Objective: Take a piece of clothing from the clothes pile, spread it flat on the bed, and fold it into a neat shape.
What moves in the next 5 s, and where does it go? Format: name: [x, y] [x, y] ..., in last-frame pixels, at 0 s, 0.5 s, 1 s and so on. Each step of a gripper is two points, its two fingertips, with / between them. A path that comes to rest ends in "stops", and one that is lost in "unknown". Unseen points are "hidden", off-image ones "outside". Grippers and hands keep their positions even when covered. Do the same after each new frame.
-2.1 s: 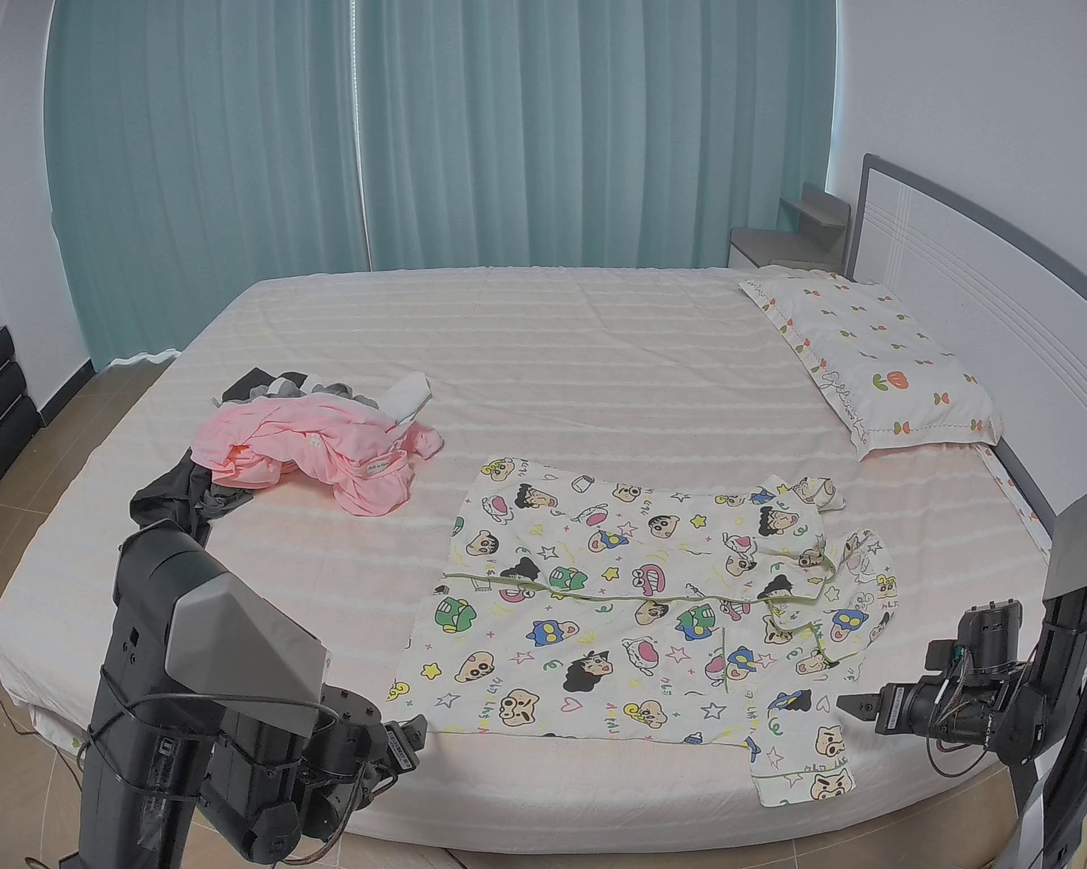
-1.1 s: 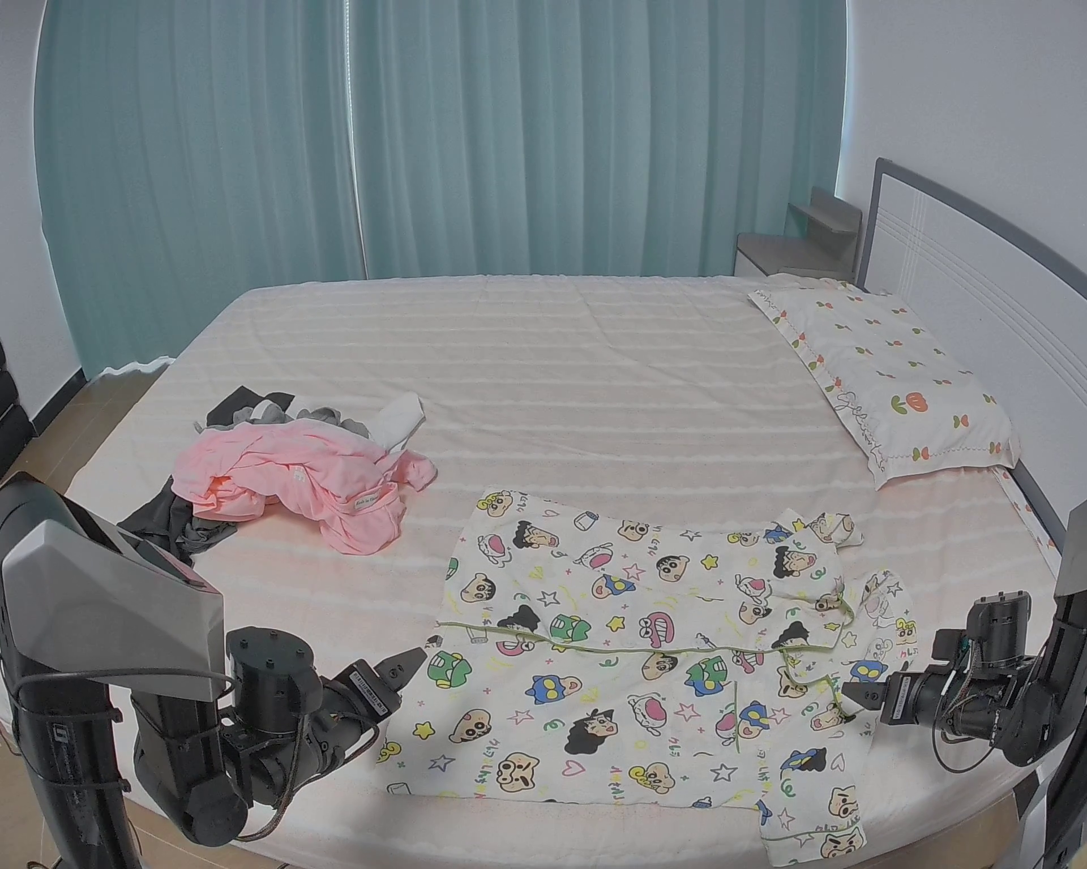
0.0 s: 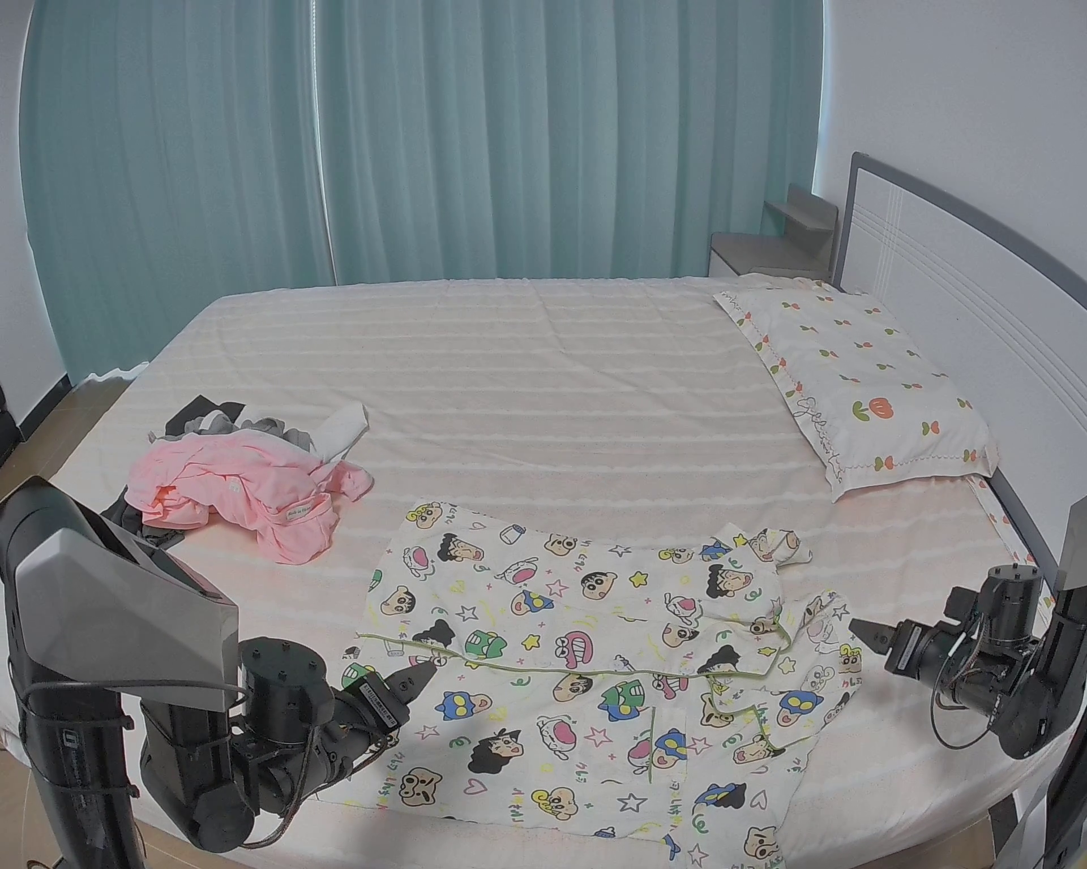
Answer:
robot's left gripper: [367, 706]/[425, 666] [368, 707]/[426, 668] [369, 715]/[427, 676] [371, 720]/[430, 683] stops
robot's right gripper: [850, 611]/[902, 628] [803, 496]/[849, 530] [763, 517]/[805, 555] [767, 524]/[805, 566] [762, 517]/[799, 563] [751, 522]/[787, 572] [773, 538]/[778, 545] [782, 504]/[784, 506] [775, 482]/[783, 491] [766, 480]/[801, 519] [769, 468]/[801, 513]

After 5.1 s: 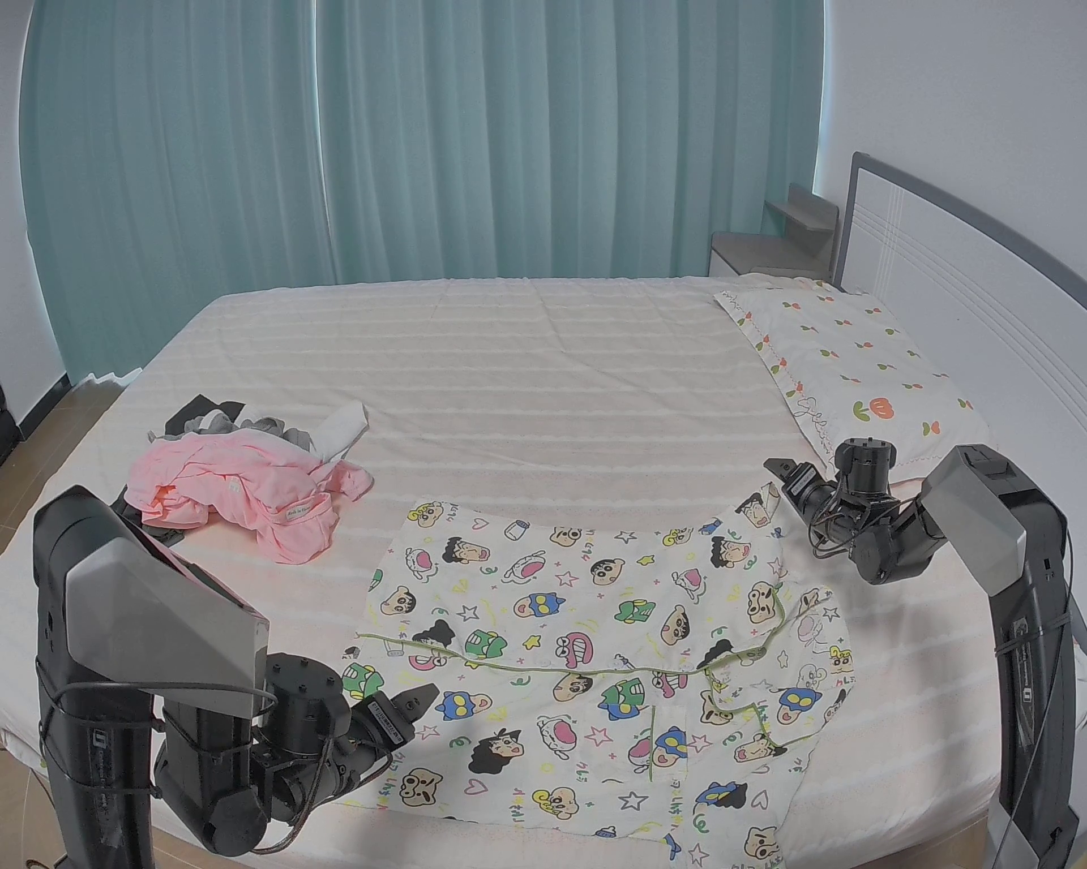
robot's right gripper: [769, 465]/[802, 510] [751, 512]/[795, 540] [760, 533]/[766, 536] [780, 581]/[782, 582] [784, 585]/[797, 588] [785, 527]/[839, 545] [725, 493]/[782, 507] [706, 524]/[765, 529] [710, 536]/[742, 536] [722, 514]/[724, 514] [714, 479]/[717, 479]

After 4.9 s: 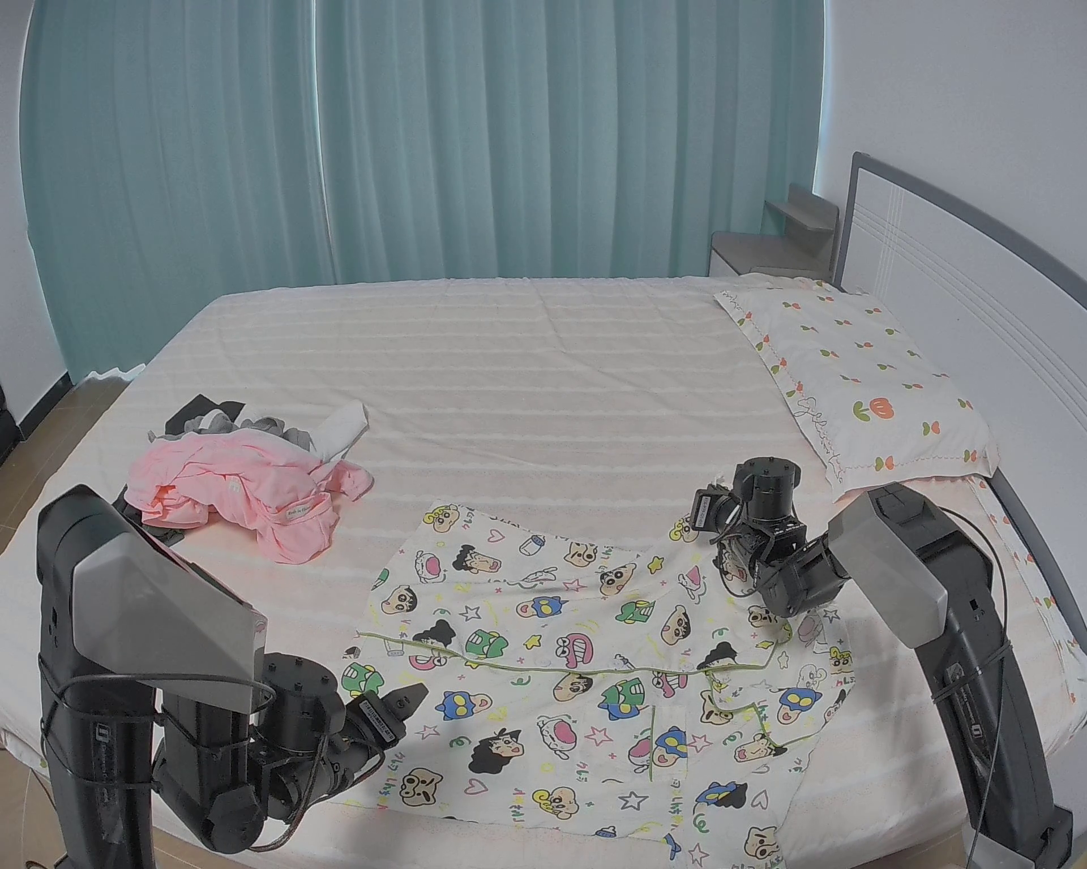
robot's left gripper: [362, 728]/[419, 689] [362, 728]/[420, 689] [362, 727]/[420, 689] [363, 728]/[421, 689] [364, 728]/[422, 690] [364, 728]/[422, 690] [364, 728]/[422, 690] [364, 728]/[422, 690] [363, 725]/[420, 686] [355, 680]/[414, 641] [376, 579]/[444, 544]
robot's right gripper: [714, 485]/[717, 486] [708, 472]/[717, 474] [704, 457]/[762, 473] [736, 474]/[786, 499] [740, 494]/[788, 518] [761, 502]/[763, 503] [777, 473]/[779, 474] [776, 482]/[790, 491] [777, 464]/[825, 496] [793, 499]/[845, 532] [813, 536]/[854, 577]

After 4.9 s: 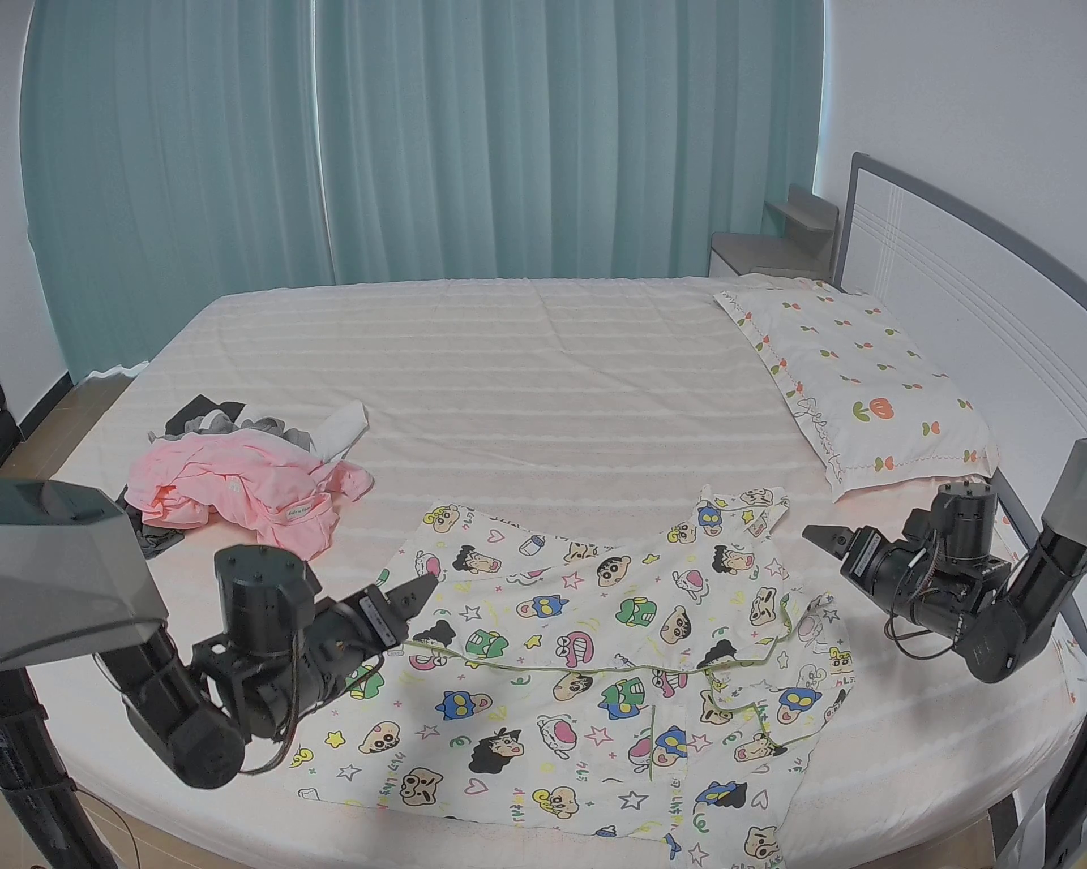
cartoon-print pajama shirt: [586, 679] [586, 679] [586, 679] [586, 679] [586, 679] [586, 679] [584, 677] [583, 677] [583, 677] [583, 664] [583, 631]
robot's left gripper: [364, 603]/[433, 569] [386, 540]/[446, 516] [386, 563]/[441, 543] [396, 565]/[450, 548] [388, 570]/[444, 555] [380, 567]/[436, 558] [394, 555]/[396, 555] [377, 550]/[379, 549] [343, 559]/[399, 540] [319, 604]/[371, 572] [340, 668]/[396, 633]
robot's right gripper: [810, 533]/[853, 573] [817, 572]/[846, 611] [810, 612]/[840, 648] [802, 630]/[836, 661] [800, 635]/[834, 666] [799, 636]/[833, 667] [797, 637]/[832, 667] [797, 638]/[831, 668] [797, 638]/[832, 668] [802, 629]/[838, 659] [800, 643]/[838, 674]

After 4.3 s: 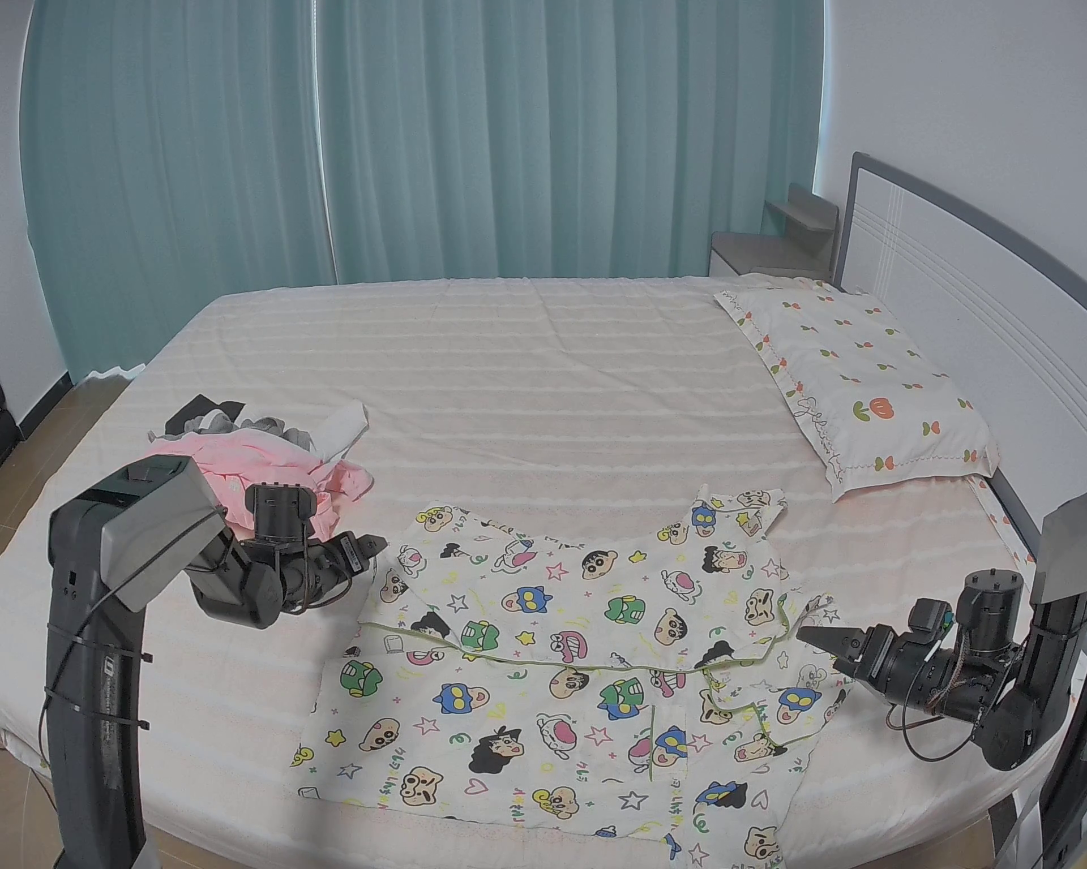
cartoon-print pajama shirt: [583, 677] [583, 644] [584, 612] [584, 579] [584, 575] [600, 577] [617, 578] stops
robot's left gripper: [327, 578]/[381, 550] [326, 647]/[379, 612] [337, 678]/[394, 645] [324, 684]/[384, 651] [338, 682]/[398, 647] [343, 677]/[401, 638] [345, 691]/[410, 665] [348, 688]/[416, 666] [359, 671]/[427, 649] [379, 662]/[411, 652] [385, 643]/[389, 642]
robot's right gripper: [802, 631]/[837, 661] [803, 631]/[839, 661] [792, 654]/[834, 683] [774, 687]/[825, 706] [771, 694]/[823, 713] [771, 693]/[823, 711] [777, 689]/[828, 709] [777, 696]/[829, 716] [777, 697]/[828, 717] [777, 698]/[829, 717] [777, 725]/[838, 727]

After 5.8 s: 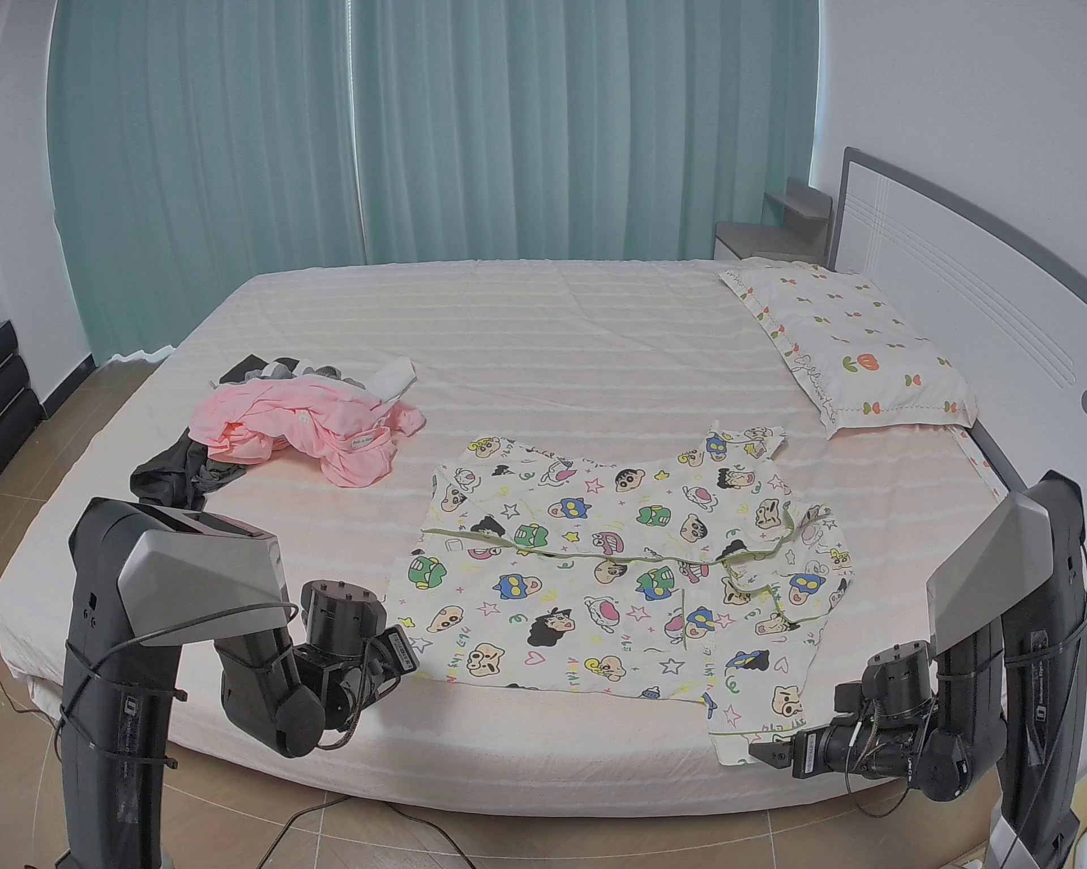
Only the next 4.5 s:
cartoon-print pajama shirt: [620, 579] [620, 579] [620, 579] [620, 580] [622, 585] [622, 594] [620, 610] [617, 628] stops
robot's left gripper: [384, 642]/[388, 641] [384, 643]/[387, 642] [383, 643]/[387, 642] [380, 651]/[384, 650] [376, 658]/[380, 657] [373, 675]/[377, 674] [363, 702]/[366, 701] [357, 737]/[361, 737] [358, 744]/[363, 744] [371, 699]/[375, 698]
robot's right gripper: [753, 748]/[815, 734] [749, 741]/[810, 728] [767, 736]/[788, 732] [783, 740]/[786, 739] [797, 752]/[800, 751] [805, 777]/[808, 776] [819, 800]/[822, 799] [824, 816]/[827, 815] [824, 809]/[827, 808] [842, 739]/[845, 738]

